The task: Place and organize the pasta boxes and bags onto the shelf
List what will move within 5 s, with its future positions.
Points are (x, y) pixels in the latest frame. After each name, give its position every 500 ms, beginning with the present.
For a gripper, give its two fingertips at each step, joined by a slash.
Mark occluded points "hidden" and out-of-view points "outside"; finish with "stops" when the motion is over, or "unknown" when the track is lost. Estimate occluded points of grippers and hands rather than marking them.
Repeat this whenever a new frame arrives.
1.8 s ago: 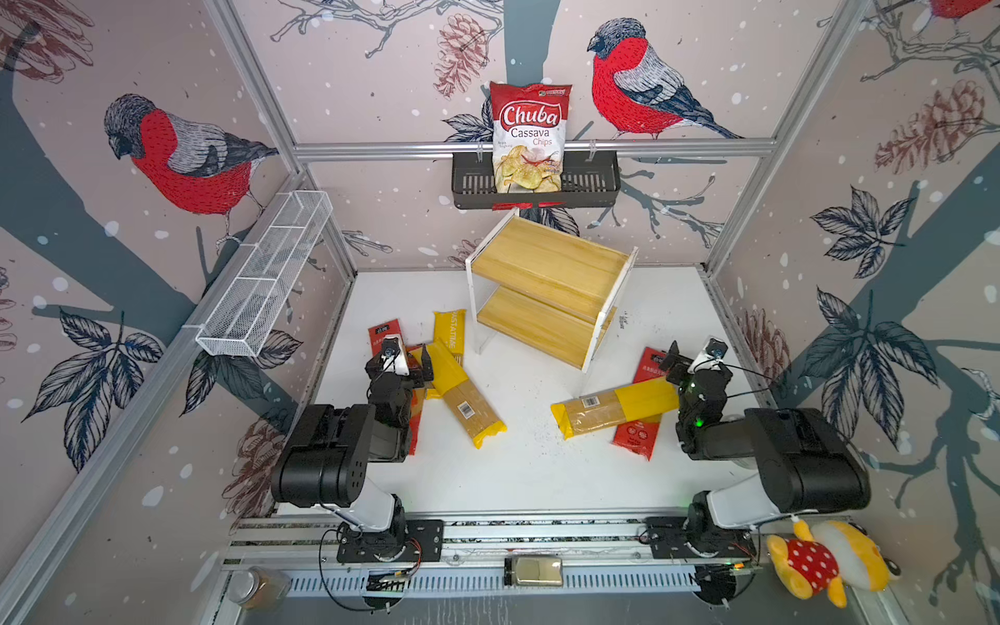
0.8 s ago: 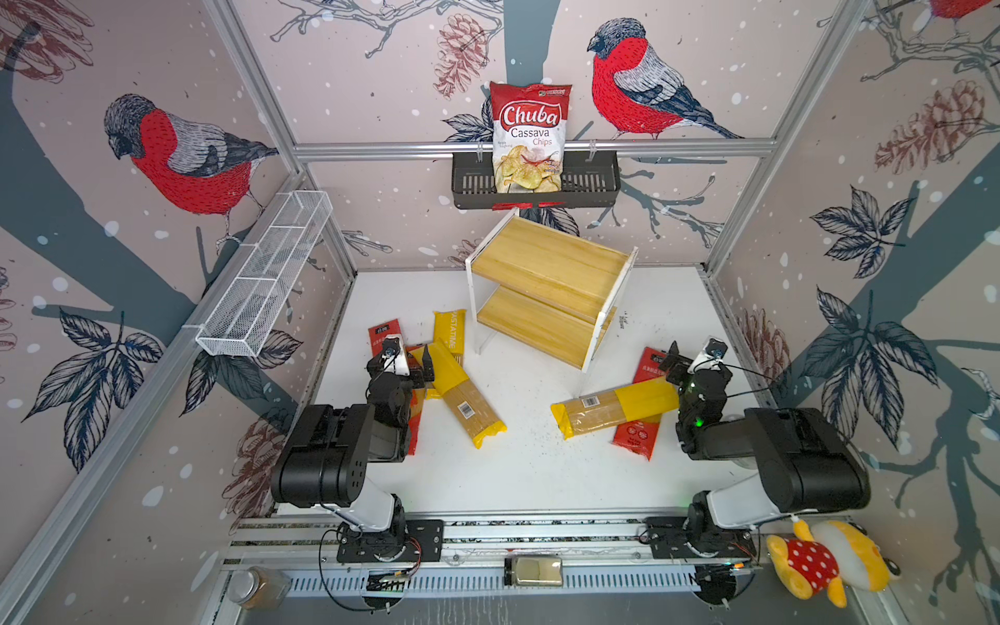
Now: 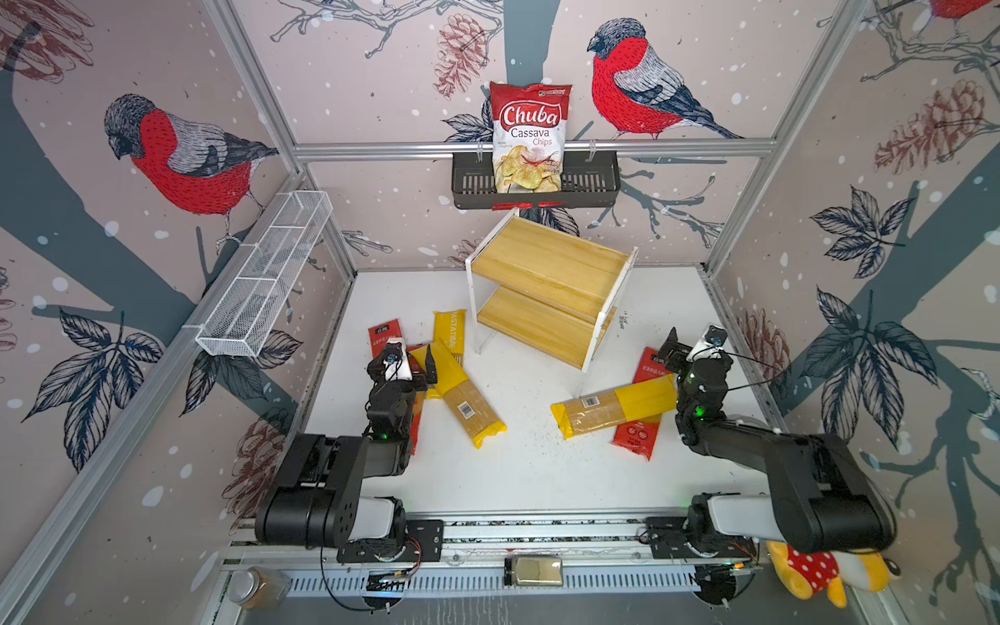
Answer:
robot's left gripper: (387, 348)/(427, 346) (375, 347)/(417, 336) (372, 354)/(399, 335) (446, 359)/(474, 354) (493, 387)/(521, 391) (505, 395)/(531, 399) (522, 401)/(548, 408) (538, 410)/(560, 417) (552, 418)/(571, 425) (550, 414)/(569, 423) (545, 397)/(568, 416)
robot's right gripper: (673, 330)/(713, 344) (666, 323)/(706, 341) (627, 360)/(651, 376) (590, 393)/(615, 407) (589, 416)/(609, 431) (593, 414)/(610, 432) (598, 407)/(611, 427) (597, 404)/(608, 426) (599, 397)/(607, 419) (602, 402)/(606, 414) (614, 396)/(615, 398)

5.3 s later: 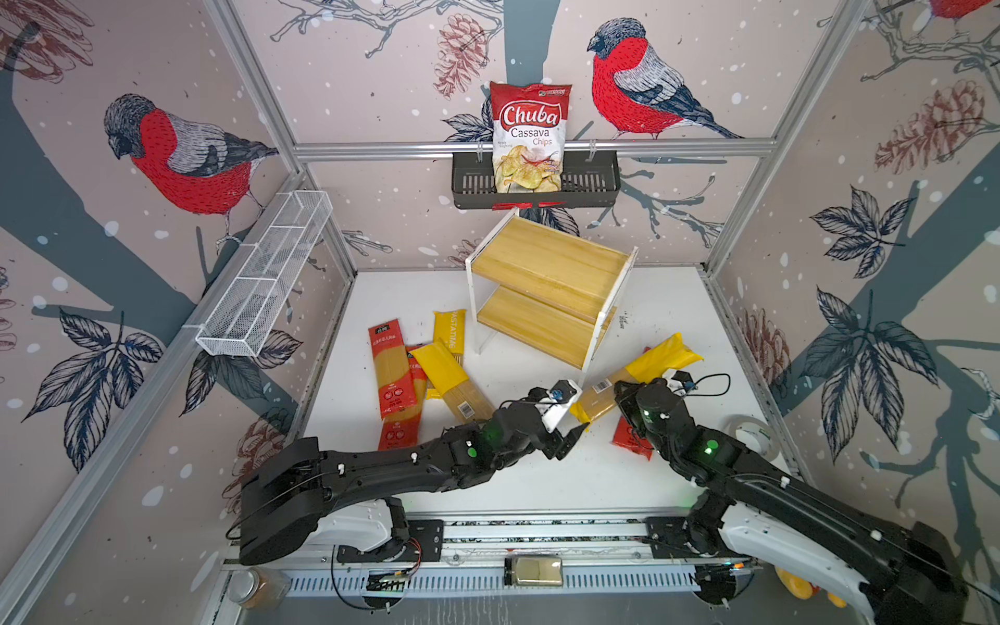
yellow spaghetti bag: (634, 378) (619, 383) (616, 383) (614, 383) (612, 381) (603, 380) (589, 397) (580, 389) (569, 390) (560, 392) (553, 396)
robot's left gripper: (563, 395)/(588, 424) (562, 408)/(581, 441) (564, 400)/(575, 421) (569, 404)/(573, 411) (571, 400)/(577, 409) (568, 398)/(575, 406) (567, 400)/(574, 407) (562, 386)/(569, 392) (551, 373)/(557, 379) (540, 374)/(545, 382) (537, 379)/(541, 387)
robot's right gripper: (617, 384)/(620, 388) (604, 387)/(606, 392) (596, 389)/(598, 394) (595, 388)/(598, 392) (596, 382)/(601, 391) (611, 352)/(624, 371) (645, 351)/(657, 372) (605, 370)/(626, 377) (573, 397)/(595, 382) (555, 406)/(574, 379) (551, 406)/(562, 384)

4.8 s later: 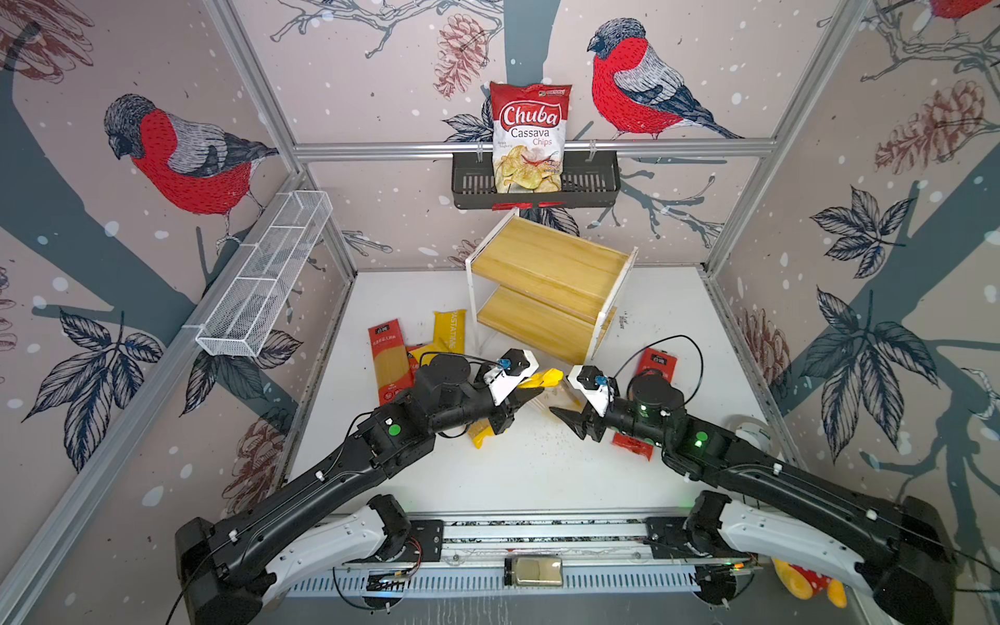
yellow spaghetti bag: (555, 395) (552, 397) (548, 398) (542, 400) (541, 400) (541, 398) (545, 378) (559, 314) (552, 236) (509, 245) (525, 257)
robot's left gripper: (538, 380)/(542, 388) (540, 382)/(543, 389) (531, 365)/(544, 388) (528, 385)/(539, 407) (532, 397)/(535, 403) (521, 392)/(525, 400) (509, 372)/(513, 381) (516, 306)/(521, 313) (506, 227)/(513, 230) (470, 254)/(475, 252) (493, 273)/(499, 266)
robot's right gripper: (550, 408)/(565, 380) (549, 407)/(554, 394) (550, 405)/(553, 397) (549, 408)/(550, 400) (552, 408)/(553, 400) (559, 393)/(569, 366) (625, 325)/(650, 316) (657, 325)/(680, 329) (645, 331)/(666, 334) (622, 335)/(643, 336) (613, 332)/(634, 333)

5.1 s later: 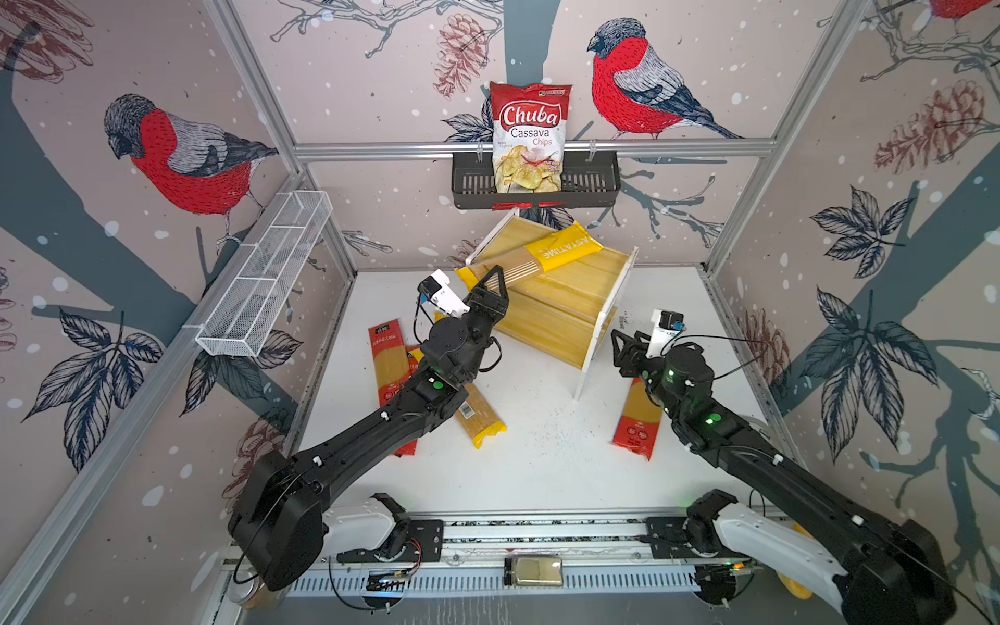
yellow spaghetti bag: (528, 259) (527, 259) (530, 264) (529, 263) (522, 255) (514, 247) stops
robot's left gripper: (492, 277)/(500, 267) (489, 287)/(501, 274) (478, 284)/(486, 274) (489, 283)/(490, 281) (491, 278)/(492, 274) (486, 273)/(487, 268) (484, 275)/(487, 261) (444, 321)/(459, 307) (422, 390)/(443, 377) (370, 376)/(394, 354) (367, 367)/(391, 346)
robot's right gripper: (612, 332)/(633, 333) (609, 333)/(629, 333) (604, 336)/(624, 337) (604, 336)/(625, 337) (605, 337)/(626, 338) (606, 339)/(626, 340) (600, 344)/(620, 346) (538, 405)/(557, 401) (469, 430)/(493, 417) (446, 426)/(474, 405) (453, 405)/(474, 388)

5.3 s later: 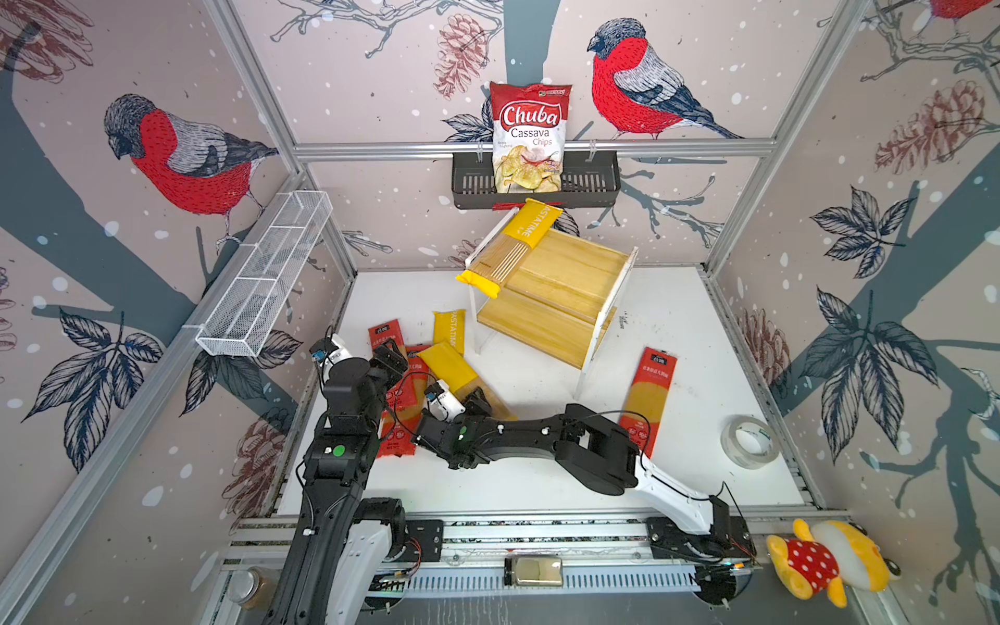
yellow spaghetti bag: (469, 392) (481, 391) (493, 391) (512, 374) (520, 362) (508, 356) (498, 353) (492, 346) (491, 340) (494, 337) (504, 336)
robot's left gripper: (368, 362)/(391, 340) (368, 345)/(391, 325) (387, 293)/(414, 283) (425, 305)/(446, 305) (451, 337)/(459, 338) (468, 337)/(472, 342) (471, 320)/(471, 327) (474, 310)/(474, 312) (476, 301)/(477, 303) (481, 298)/(483, 299) (500, 296)/(501, 296)
robot's right gripper: (466, 401)/(478, 390) (479, 393)/(483, 389) (493, 400)/(498, 395) (521, 386)/(525, 383) (523, 382)/(527, 379) (511, 376)/(514, 373) (504, 378)/(505, 375) (500, 364)/(500, 362) (499, 357)/(499, 356) stops

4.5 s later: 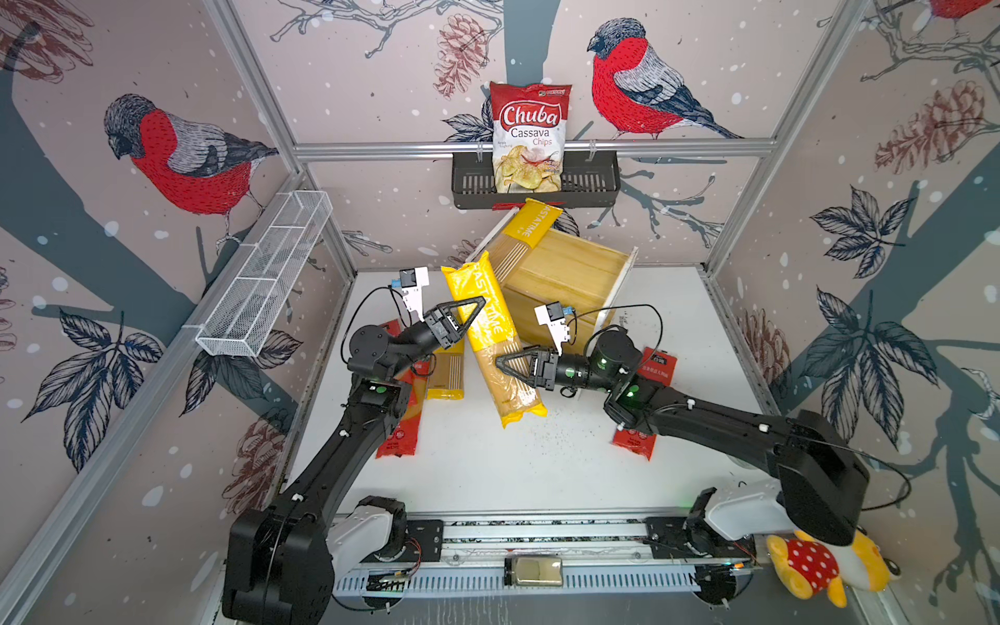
yellow spaghetti bag: (494, 337) (504, 336) (516, 323) (549, 277) (556, 273) (560, 271) (565, 269) (553, 263) stops
robot's left gripper: (481, 298)/(483, 299) (500, 296)/(501, 296) (471, 293)/(474, 295) (491, 331)/(497, 335) (516, 325)/(520, 324) (518, 305)/(519, 304) (525, 305)/(526, 305) (518, 294)/(520, 293) (513, 278)/(515, 275) (516, 277)/(521, 272) (508, 296)/(515, 286)
robot's right gripper: (496, 362)/(498, 358) (493, 356)/(498, 352) (502, 341)/(505, 339) (529, 285)/(532, 285) (531, 277)/(532, 279) (533, 275)/(534, 278) (540, 272)/(541, 274) (549, 280)/(552, 285) (548, 317)/(554, 318) (546, 332)/(556, 333) (552, 348)/(562, 348)

